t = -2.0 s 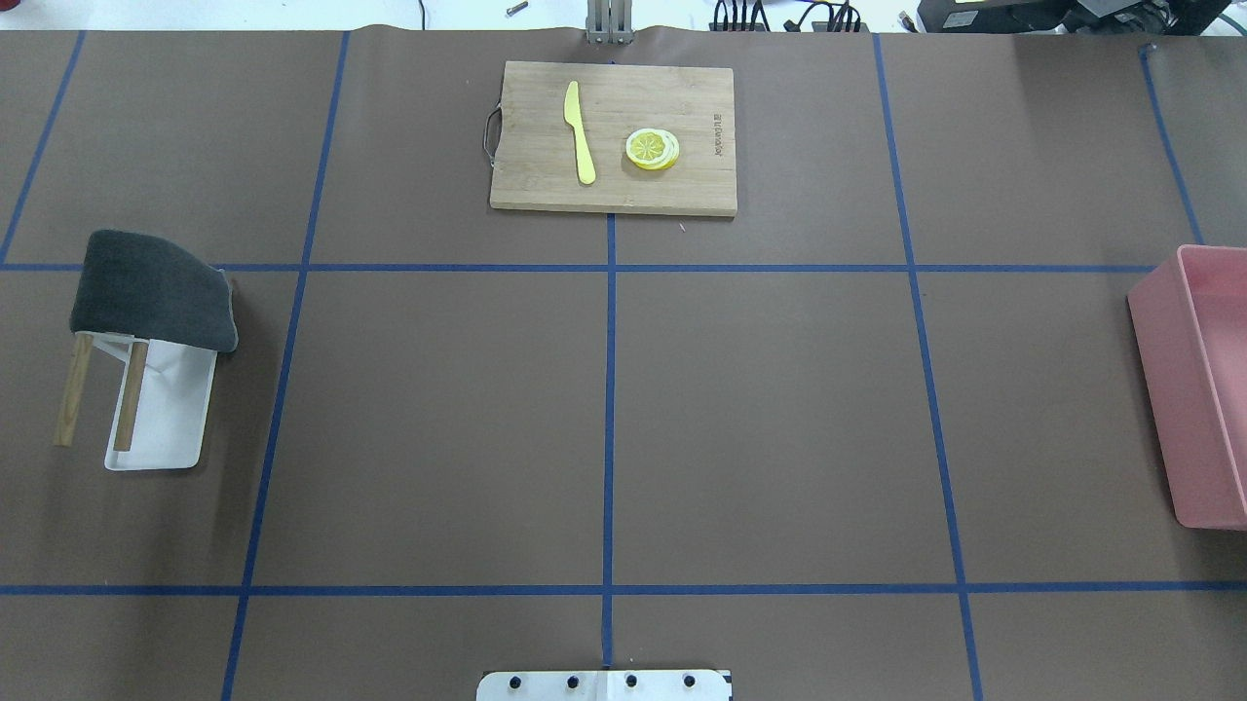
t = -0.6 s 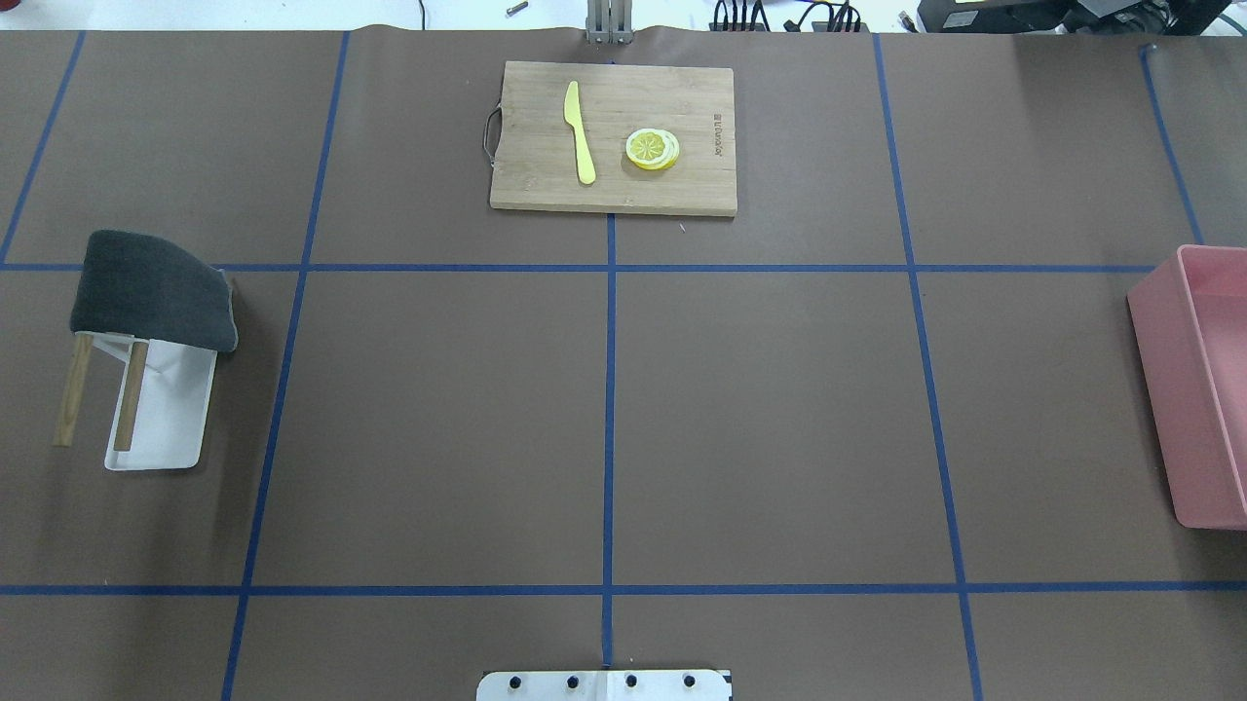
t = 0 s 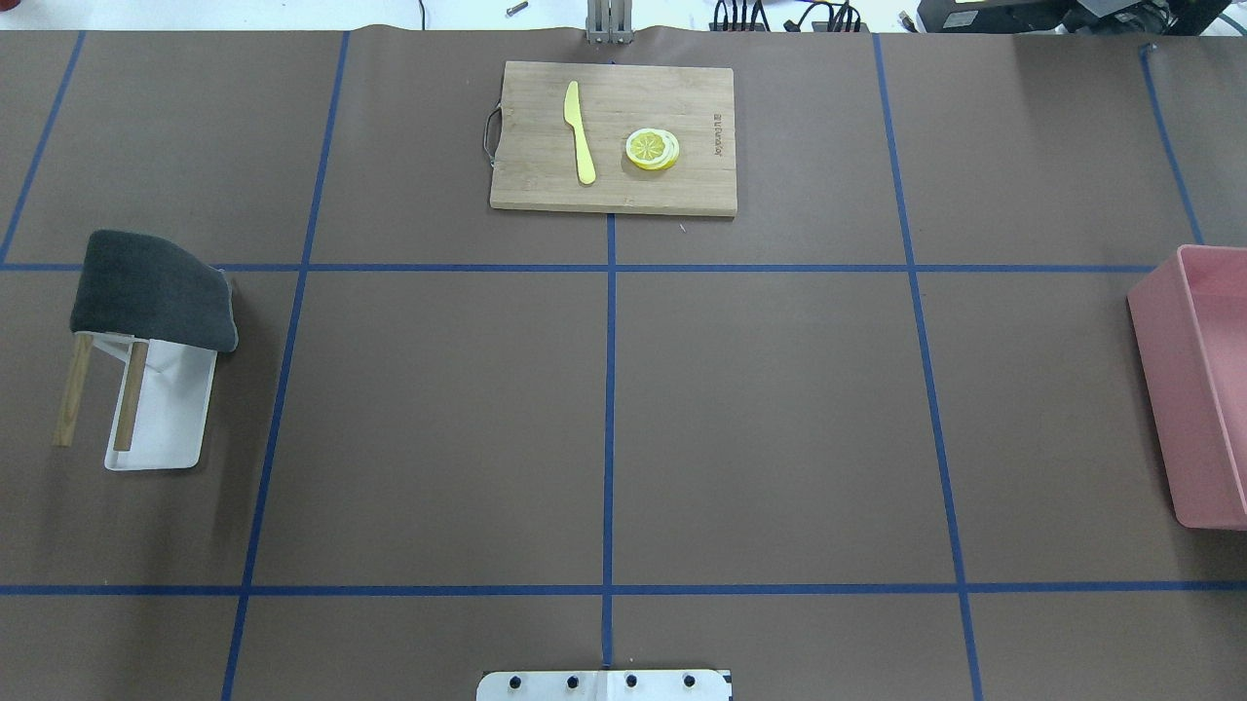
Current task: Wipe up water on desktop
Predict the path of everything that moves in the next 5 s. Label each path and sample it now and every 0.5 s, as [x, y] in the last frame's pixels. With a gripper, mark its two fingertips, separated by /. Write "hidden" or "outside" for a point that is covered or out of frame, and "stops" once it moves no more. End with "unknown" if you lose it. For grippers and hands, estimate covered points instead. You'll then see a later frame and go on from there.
dark grey cloth: [152, 290] [152, 290] [152, 290] [152, 290] [152, 290] [152, 290] [152, 290] [146, 288] [111, 277] [75, 241] [199, 187]
robot's left gripper: outside outside outside outside [18, 294]/[77, 269] [49, 295]/[102, 272] [77, 294]/[103, 283] [90, 292]/[94, 290] [43, 273]/[46, 271] [14, 194]/[16, 191] [148, 139]/[150, 136]
robot's right gripper: outside outside outside outside outside outside outside outside outside outside [1177, 202]/[1237, 181]

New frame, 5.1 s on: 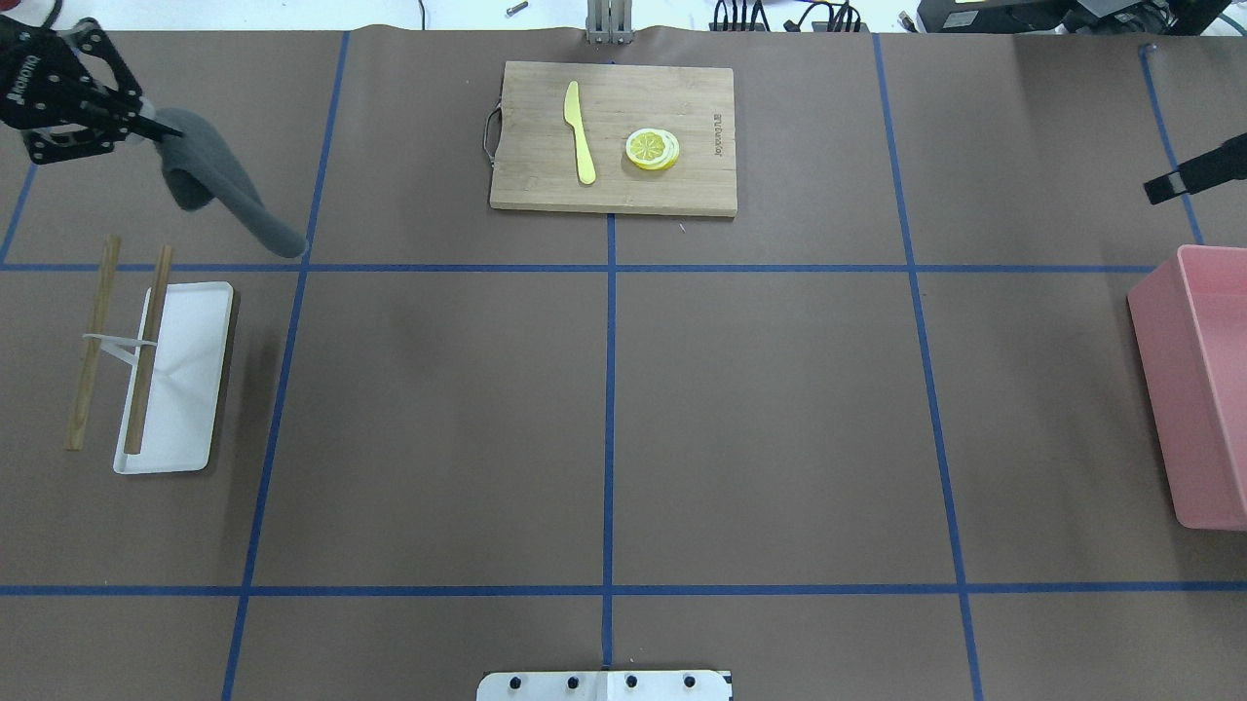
dark grey cloth: [218, 179] [393, 207] [524, 252] [598, 286] [661, 294] [671, 305] [676, 321] [729, 318] [830, 295] [935, 283] [1032, 307]
robot's left gripper: [179, 140]/[181, 137] [378, 161]/[380, 158] [497, 205]/[499, 202] [573, 238]/[575, 235] [641, 251]/[643, 248] [663, 268]/[664, 265] [665, 273]/[666, 270] [644, 270]/[658, 243] [565, 255]/[603, 178] [437, 224]/[493, 151] [341, 202]/[404, 137]
robot's right gripper: [1145, 195]/[1204, 171] [933, 193]/[983, 149] [758, 292]/[804, 235] [697, 337]/[743, 276] [679, 347]/[726, 285] [675, 348]/[719, 291] [683, 328]/[697, 313] [691, 320]/[693, 319] [775, 298]/[777, 296] [952, 271]/[954, 269] [1045, 306]/[1047, 304]

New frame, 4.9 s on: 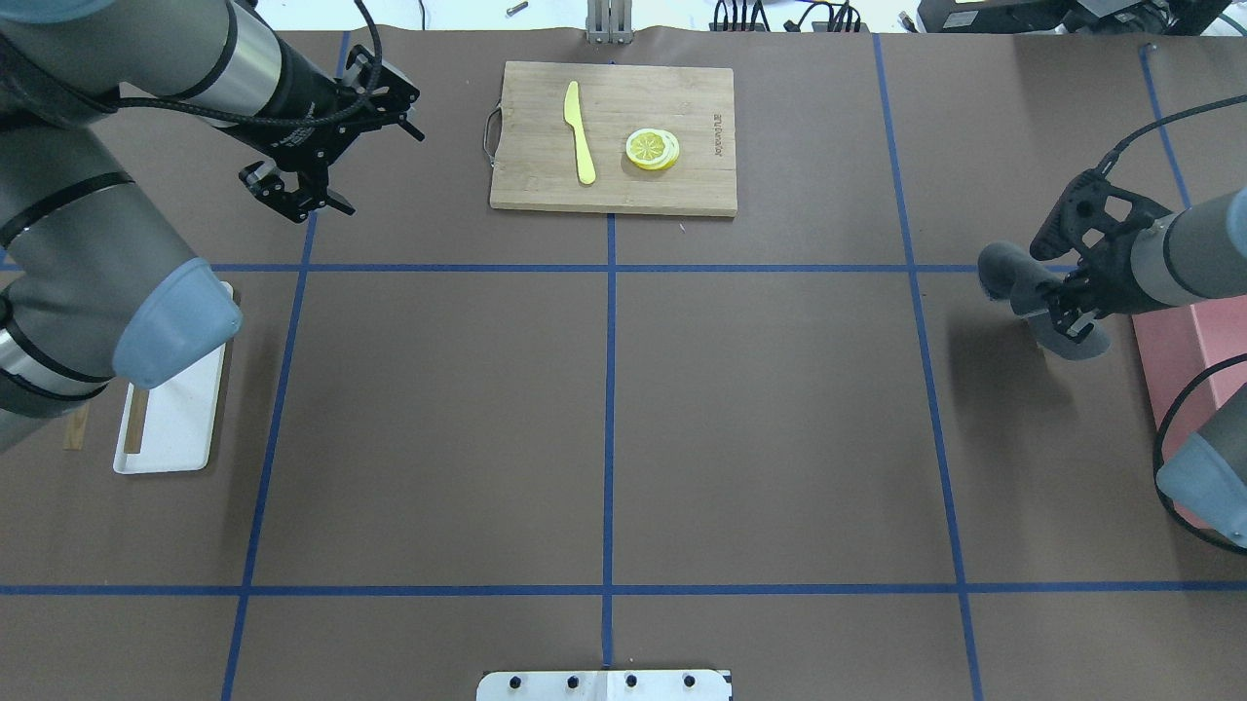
dark grey cloth: [1039, 298] [985, 371] [902, 444] [849, 502] [892, 441] [927, 352] [909, 322] [878, 347] [862, 393] [846, 439] [934, 385]
robot's left gripper: [351, 204]/[414, 137] [292, 196]/[358, 136] [260, 186]/[328, 129] [242, 180]/[311, 125] stops
robot's right gripper: [1046, 298]/[1048, 296] [983, 370]/[985, 368] [882, 459]/[883, 457] [813, 518]/[815, 516] [861, 423]/[863, 421] [904, 331]/[906, 329] [887, 299]/[889, 298] [817, 357]/[819, 355] [773, 442]/[775, 441] [808, 456]/[810, 455] [906, 404]/[907, 402]

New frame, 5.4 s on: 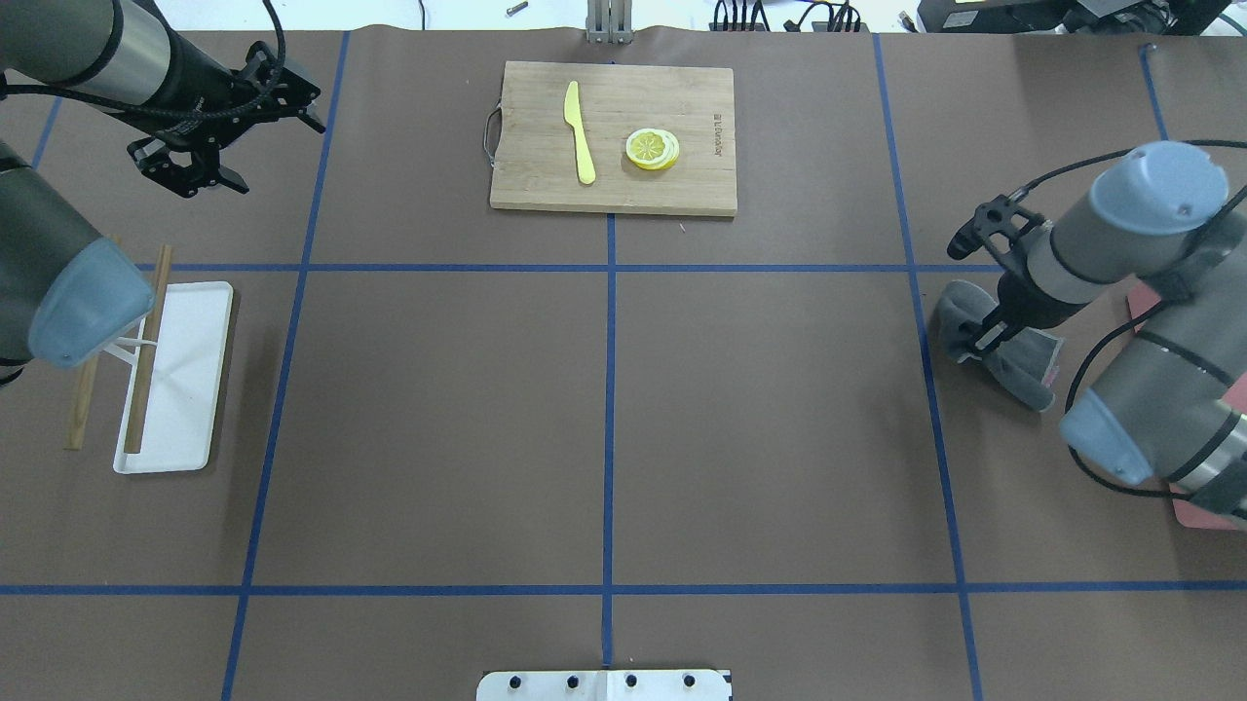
dark grey cloth: [1000, 345] [1032, 250] [1143, 213] [1236, 240] hidden [1229, 360] [1229, 371] stops
robot's left gripper: [244, 182]/[315, 128] [245, 183]/[315, 128] [174, 165]/[252, 119] outside/[17, 168] outside outside outside outside stops
robot's right gripper: [971, 348]/[973, 347] [1032, 230]/[1034, 228] [1176, 182]/[1178, 181] outside outside outside outside outside outside outside outside

